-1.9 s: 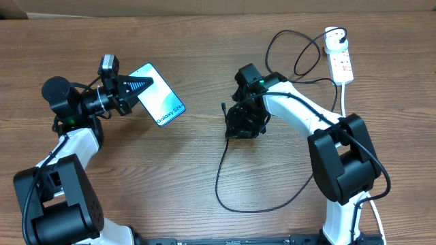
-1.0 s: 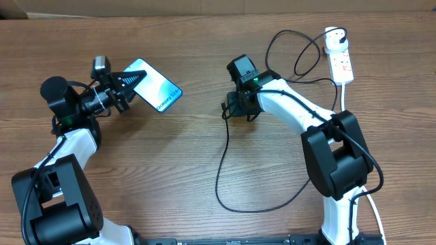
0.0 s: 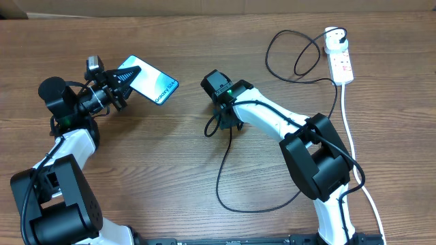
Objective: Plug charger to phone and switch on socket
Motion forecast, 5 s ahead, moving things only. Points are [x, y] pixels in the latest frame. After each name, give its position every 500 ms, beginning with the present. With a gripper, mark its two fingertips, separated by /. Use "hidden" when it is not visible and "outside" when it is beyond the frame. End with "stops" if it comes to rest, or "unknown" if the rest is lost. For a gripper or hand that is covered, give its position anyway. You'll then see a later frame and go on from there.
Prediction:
Galaxy S24+ phone: [148, 80] [148, 80] [148, 80] [148, 80] [149, 80] [149, 80] [149, 82] [152, 92] [154, 99] stops
black charger cable plug: [224, 107] [225, 106] [220, 95] [218, 93] [217, 93] [218, 93] [216, 107] [203, 115] [188, 128] [179, 134] [177, 132]
robot's left gripper: [141, 71]/[141, 71] [141, 71]/[141, 71] [141, 71]/[141, 71] [141, 71]/[141, 71] [142, 72]/[141, 72] [142, 72]/[141, 72] [142, 72]/[142, 72] [147, 80]/[147, 80] [151, 87]/[151, 87] stops
robot's right gripper: [230, 120]/[237, 116] [232, 120]/[233, 120] [234, 122]/[234, 122] [231, 122]/[233, 121] [231, 121]/[233, 120] [231, 124]/[231, 124] [218, 119]/[218, 119] [205, 129]/[205, 129] [191, 144]/[191, 144] [186, 147]/[186, 147] [184, 145]/[184, 145]

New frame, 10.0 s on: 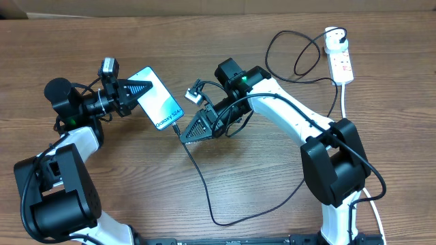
Galaxy S24+ phone: [155, 98] [155, 98] [155, 98] [155, 98] [155, 97] [151, 87] [142, 66] [141, 64] [139, 64] [136, 67] [136, 67]
robot's left gripper: [153, 86]/[153, 86] [153, 86]/[153, 86] [153, 86]/[153, 86] [153, 86]/[153, 86] [153, 86]/[153, 86] [146, 71]/[146, 71] [136, 55]/[136, 55] [135, 54]/[135, 54] [131, 55]/[131, 55] stops
robot's right gripper: [183, 141]/[183, 141] [184, 141]/[184, 141] [179, 142]/[179, 142] [181, 140]/[181, 140] [187, 132]/[187, 132] [205, 128]/[210, 128] [198, 131]/[209, 127] [186, 137]/[199, 129] [186, 146]/[199, 138] [180, 148]/[193, 140] [191, 148]/[196, 145]

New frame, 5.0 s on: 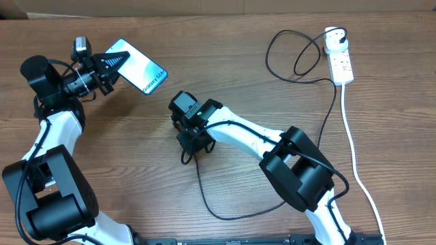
Galaxy S24+ phone: [136, 67] [136, 67] [136, 67] [137, 67] [137, 68] [137, 69] [138, 70] [138, 71] [139, 76] [140, 77] [146, 78]
black charger cable plug: [174, 121] [205, 109] [198, 95] [199, 94] [200, 94] [201, 94] [202, 98] [202, 113] [190, 114] [179, 124] [172, 122]
robot's left gripper: [130, 57]/[129, 56] [130, 57]/[129, 56] [130, 57]/[130, 57] [130, 57]/[130, 57] [130, 58]/[130, 58] [131, 58]/[131, 58] [131, 59]/[131, 59] [132, 61]/[132, 60] [135, 65]/[135, 65] [135, 66]/[135, 66] [144, 66]/[144, 66]
robot's right gripper: [189, 148]/[195, 145] [210, 141]/[219, 137] [205, 124]/[215, 119] [205, 120]/[213, 117] [202, 118]/[208, 116] [202, 118]/[207, 116] [204, 121]/[204, 121] [204, 119]/[204, 119] [198, 116]/[198, 116] [183, 134]/[183, 134] [177, 127]/[177, 127]

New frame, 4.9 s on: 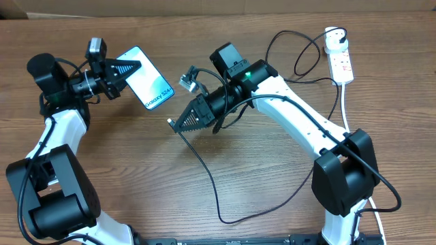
Galaxy S24+ phone: [145, 78] [152, 79] [154, 79] stops
black charger cable plug: [172, 124] [174, 116] [175, 111] stops
robot's left gripper: [142, 66]/[142, 66] [148, 67]/[148, 67] [149, 67]/[149, 67] [153, 67]/[153, 67] stops
robot's right gripper: [177, 130]/[177, 130] [180, 122]/[180, 122] [181, 116]/[181, 116] stops

